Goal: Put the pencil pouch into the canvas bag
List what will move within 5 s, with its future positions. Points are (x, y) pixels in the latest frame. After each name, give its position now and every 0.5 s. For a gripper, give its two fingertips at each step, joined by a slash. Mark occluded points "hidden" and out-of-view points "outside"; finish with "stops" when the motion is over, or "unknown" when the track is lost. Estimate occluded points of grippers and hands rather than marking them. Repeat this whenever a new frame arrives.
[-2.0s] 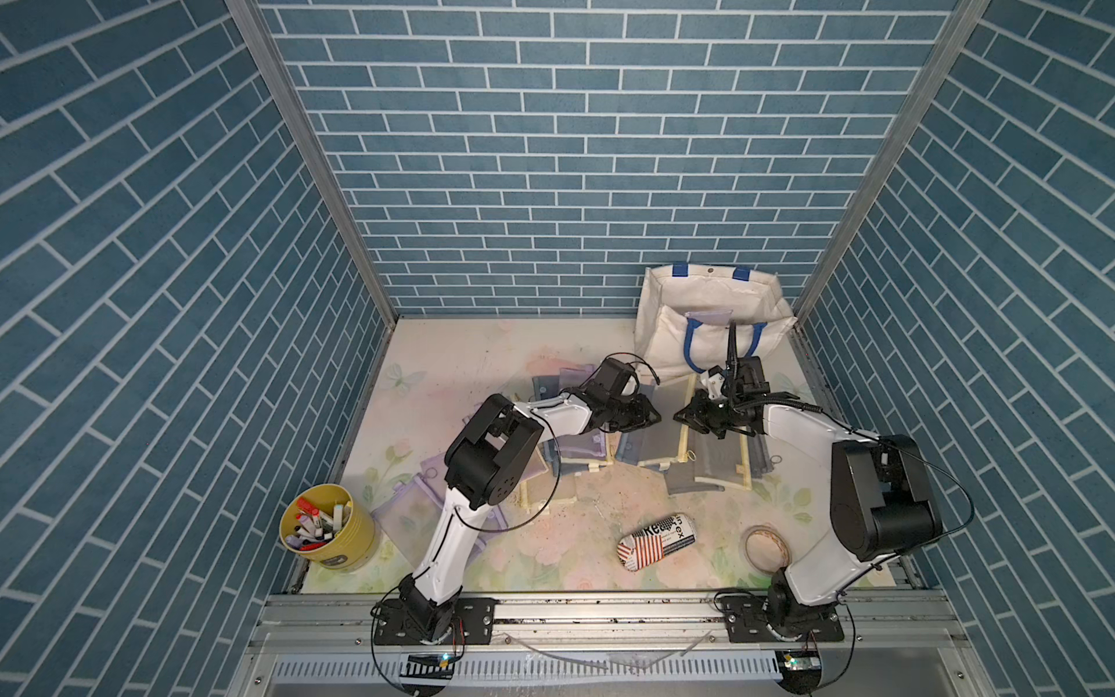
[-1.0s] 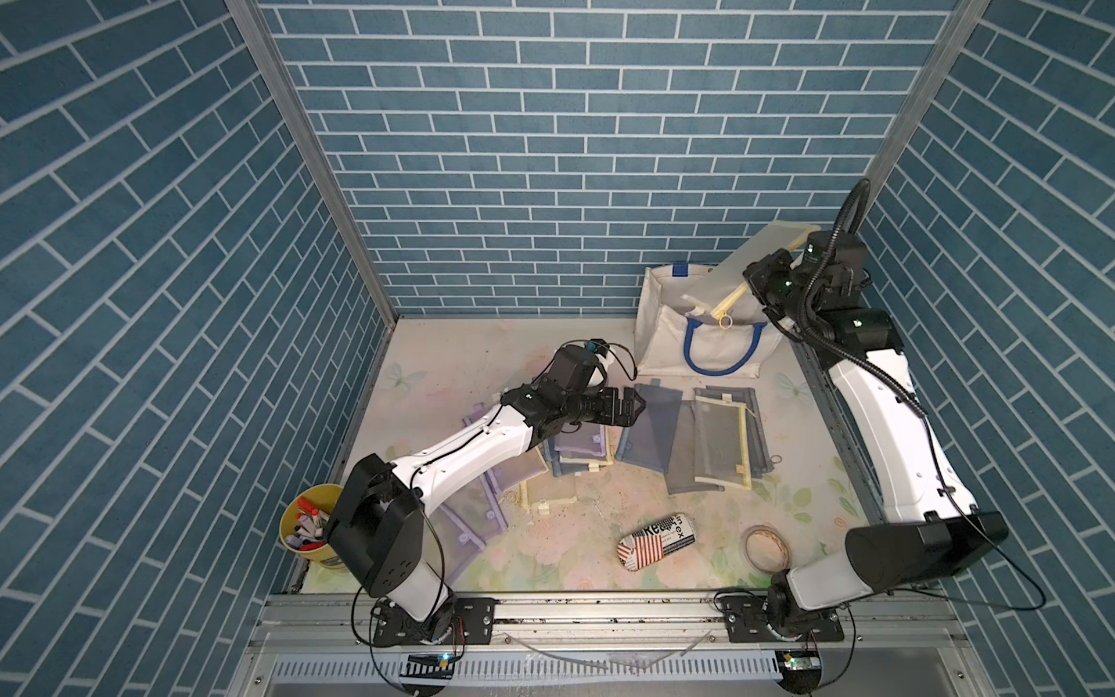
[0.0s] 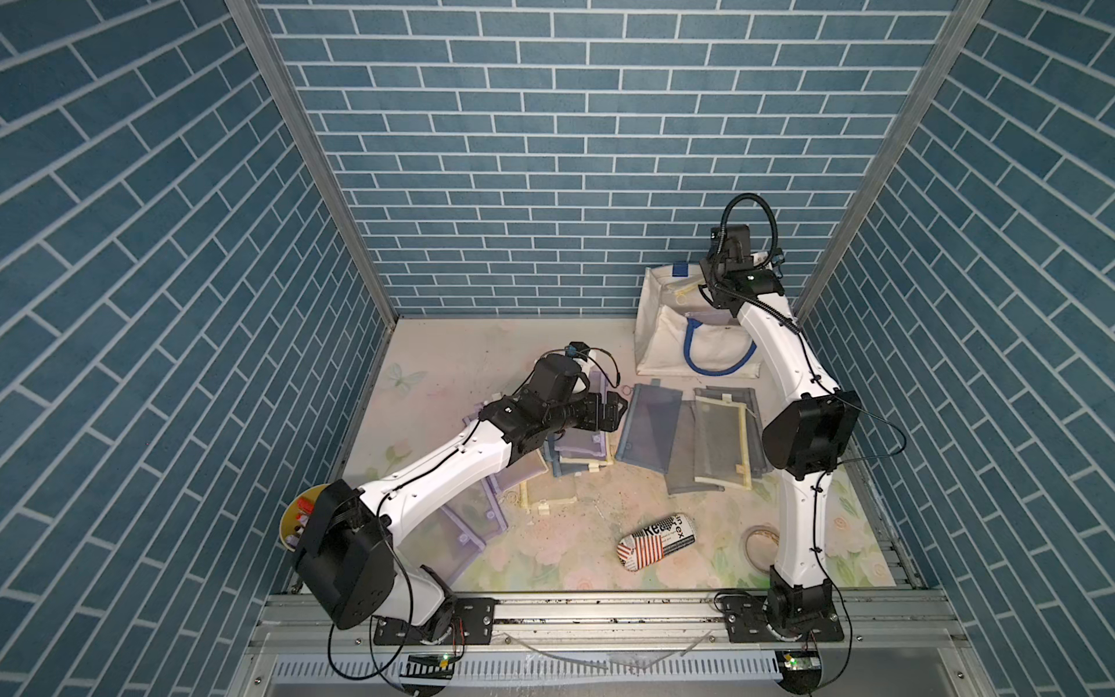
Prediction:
left gripper: (627, 404)/(622, 418) (618, 399)/(612, 413) (603, 398)/(596, 413) (590, 395)/(585, 409) (577, 391)/(573, 404) (575, 395)/(571, 406) (578, 402)/(572, 412) (582, 409)/(573, 417) (583, 408)/(575, 416) (583, 406)/(576, 414) (580, 402)/(576, 407)
right gripper: (706, 275)/(707, 281) (691, 293)/(693, 302) (678, 300)/(684, 317) (652, 322)/(668, 338) (627, 343)/(652, 359) (612, 362)/(638, 377) (603, 379)/(626, 393) (594, 397)/(613, 409) stops

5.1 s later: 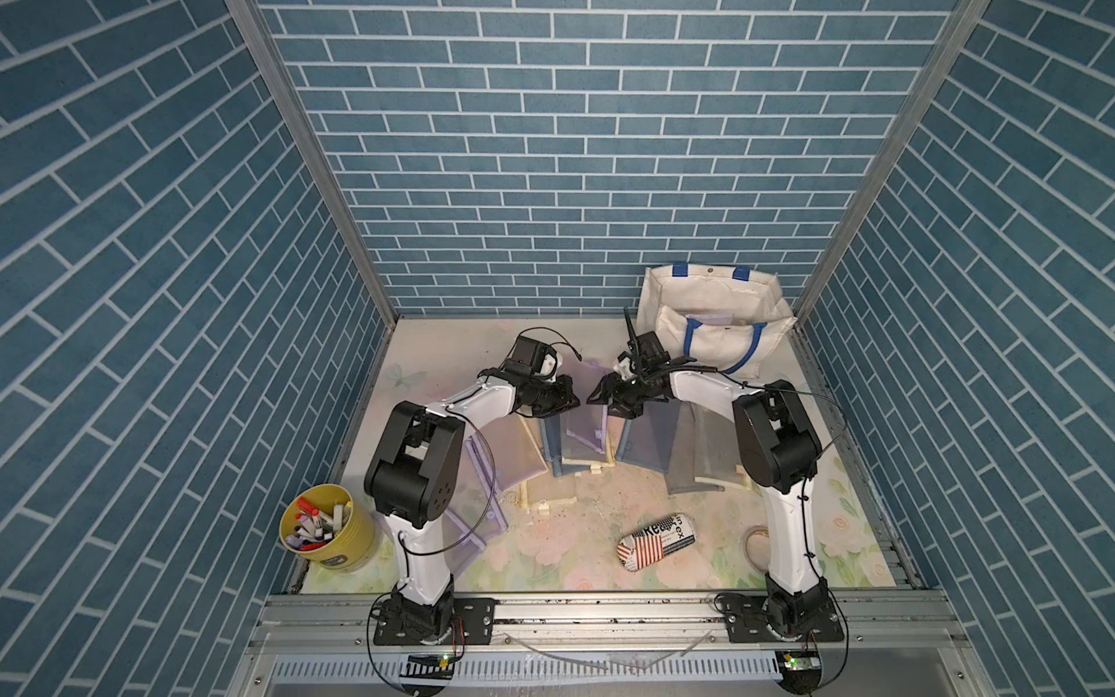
purple mesh pouch: (585, 406) (594, 378) (603, 349) (611, 321) (604, 319) (643, 284) (703, 265) (716, 281) (712, 299) (707, 317) (707, 323)
left gripper: (580, 401)/(577, 406) (588, 372)/(585, 376) (595, 343)/(594, 347) (603, 314)/(603, 317) (594, 312)/(594, 316) (585, 326)/(583, 334) (581, 354)/(576, 372) (577, 368)/(570, 396) (574, 373)/(565, 402) (571, 378)/(561, 408) (580, 380)/(574, 399)
right gripper: (587, 399)/(608, 411) (595, 363)/(614, 378) (602, 327)/(620, 345) (610, 291)/(625, 312) (610, 298)/(614, 305) (653, 262)/(655, 266) (717, 245)/(719, 251) (730, 259)/(732, 267) (722, 274)/(725, 284) (714, 289)/(718, 301) (698, 272)/(712, 293)

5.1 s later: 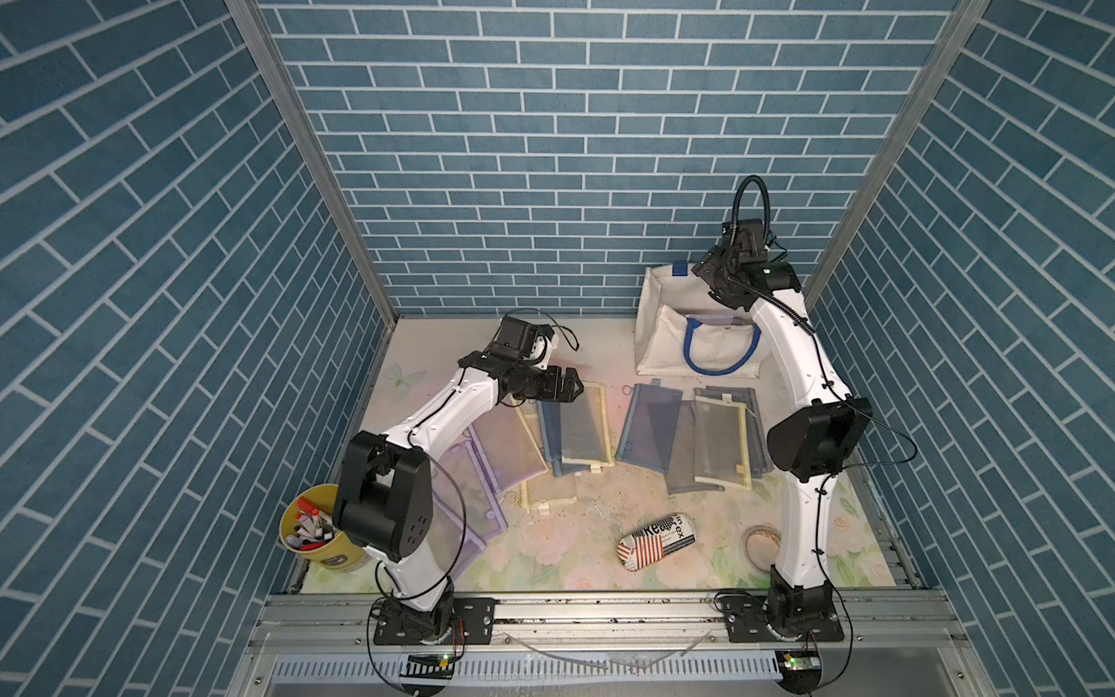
mesh pouch with yellow trim: (585, 423) (585, 423) (586, 423) (586, 416) (587, 387) (598, 358) (609, 346) (627, 329) (721, 258) (727, 298) (714, 312)
left gripper: (582, 380)/(577, 397) (568, 396)/(564, 406) (576, 402)/(570, 410) (588, 403)/(584, 408) (588, 376)/(586, 379) (595, 350)/(595, 353) (599, 340)/(598, 344) (601, 333)/(599, 338) (584, 350)/(580, 357) stops
right gripper: (695, 268)/(711, 291) (608, 347)/(632, 359) (591, 384)/(613, 398) (590, 389)/(608, 403) (608, 360)/(622, 378) (611, 334)/(619, 348) (617, 327)/(620, 333) (634, 315)/(634, 319) (721, 254)/(723, 260) (740, 275)/(742, 281) (725, 289)/(727, 294)

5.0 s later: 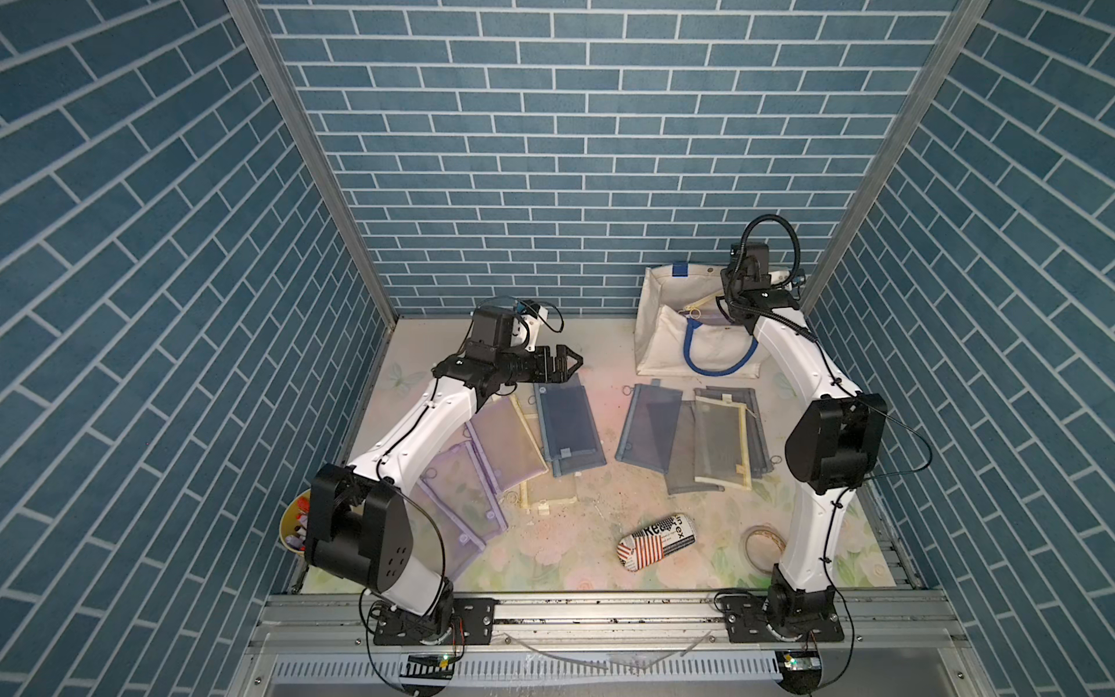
blue mesh pouch: (650, 427) (650, 427) (650, 427) (650, 427) (650, 427) (650, 427) (652, 426) (659, 404) (690, 320) (712, 278) (705, 301)
left gripper: (584, 359)/(580, 366) (579, 356)/(575, 363) (586, 357)/(583, 366) (611, 374)/(607, 384) (635, 400)/(629, 411) (639, 410)/(627, 419) (640, 413)/(629, 422) (637, 405)/(631, 412) (620, 382)/(615, 396) (608, 379)/(601, 397) (599, 377)/(592, 396)
right gripper: (725, 289)/(727, 294) (715, 288)/(717, 302) (704, 291)/(713, 312) (682, 335)/(699, 354) (659, 400)/(679, 418) (658, 412)/(677, 429) (656, 412)/(673, 426) (659, 391)/(664, 398) (693, 308)/(694, 314) (717, 266)/(719, 271) (708, 282)/(710, 289)

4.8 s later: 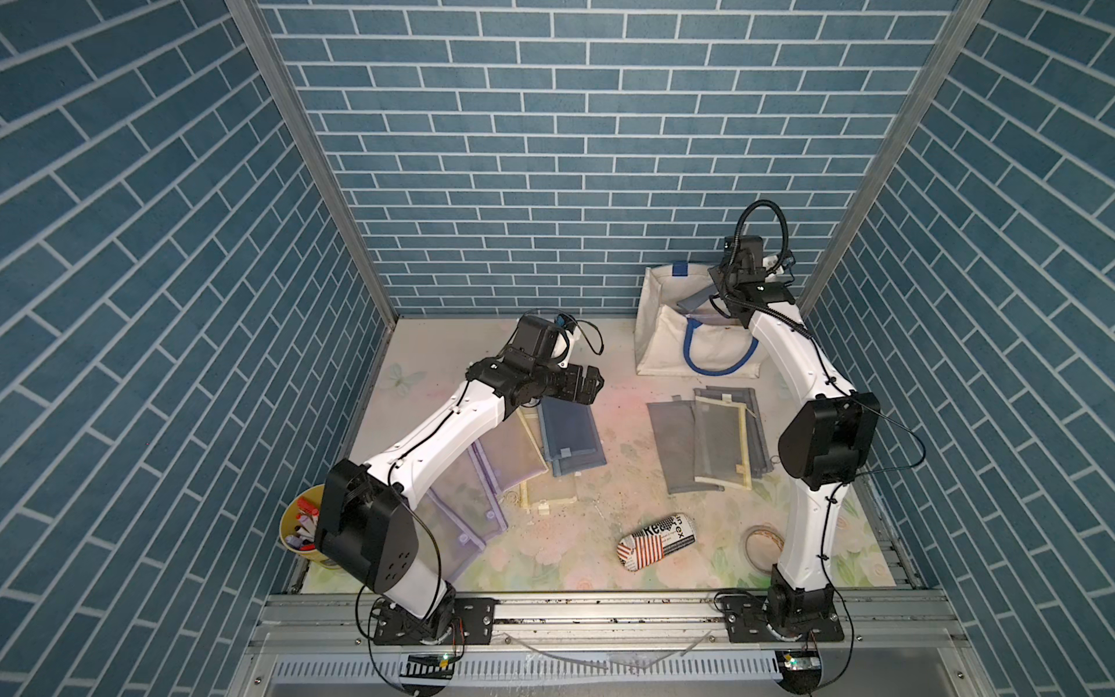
blue mesh pouch: (709, 294) (699, 310) (702, 319) stops
mesh pouch with yellow trim: (721, 441) (721, 441) (721, 441) (721, 441) (721, 441) (722, 442) (723, 443) (723, 443) (710, 438) (702, 432) (699, 404)
left gripper: (603, 378)/(596, 397) (594, 375)/(587, 394) (598, 372)/(591, 389) (626, 383)/(621, 396) (682, 399)/(678, 411) (711, 411)/(705, 421) (713, 419)/(704, 427) (713, 424)/(704, 431) (701, 429)/(694, 435) (694, 421)/(690, 426) (695, 395)/(694, 398)
right gripper: (716, 277)/(718, 282) (697, 289)/(699, 300) (701, 283)/(704, 305) (717, 308)/(725, 330) (734, 386)/(749, 406) (734, 430)/(753, 448) (736, 435)/(754, 451) (733, 440)/(750, 453) (722, 437)/(738, 450) (717, 427)/(732, 444) (722, 414)/(736, 434)

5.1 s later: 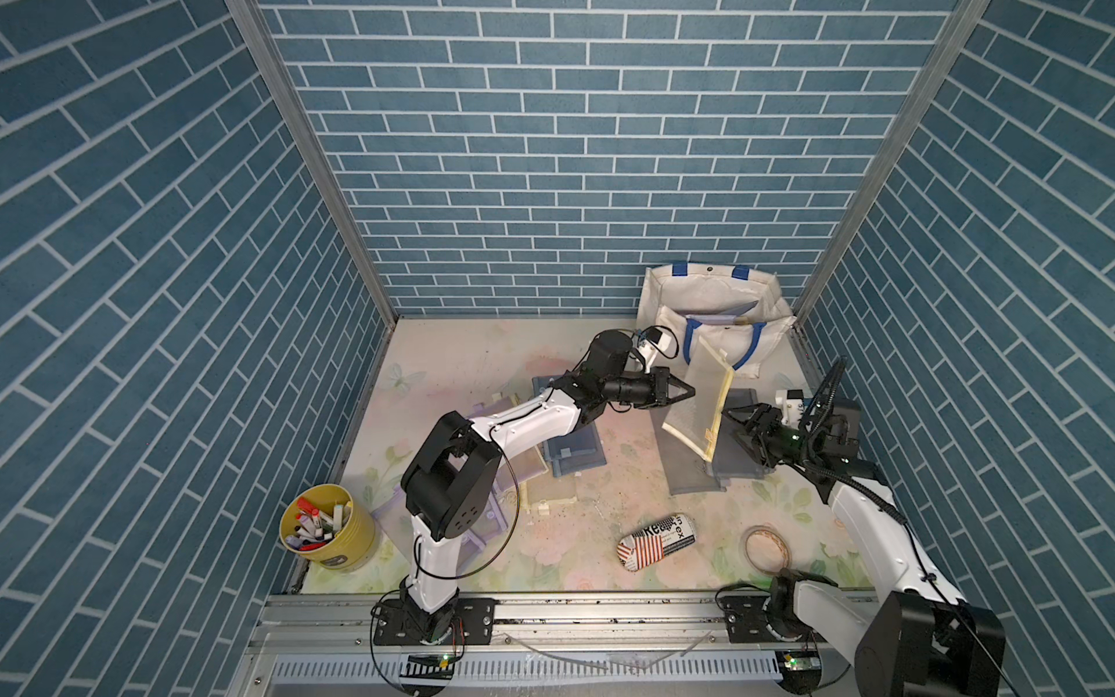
mesh pouch with yellow trim: (699, 397) (703, 391) (708, 361) (732, 331) (756, 301) (738, 305) (722, 310) (714, 321) stops
left gripper: (695, 389)/(695, 392) (697, 384)/(697, 387) (689, 364)/(688, 368) (673, 363)/(671, 369) (657, 362)/(653, 369) (643, 375)/(637, 385) (630, 385)/(624, 399) (629, 385)/(622, 399) (634, 390)/(627, 404) (688, 411)/(680, 424) (704, 420)/(695, 432)
right gripper: (723, 411)/(737, 432) (723, 380)/(732, 398) (725, 357)/(728, 362) (748, 327)/(750, 332) (770, 296)/(772, 301) (747, 290)/(749, 297) (726, 284)/(730, 294) (721, 282)/(727, 305) (720, 285)/(734, 309) (747, 397)/(766, 419) (742, 429)/(761, 448)

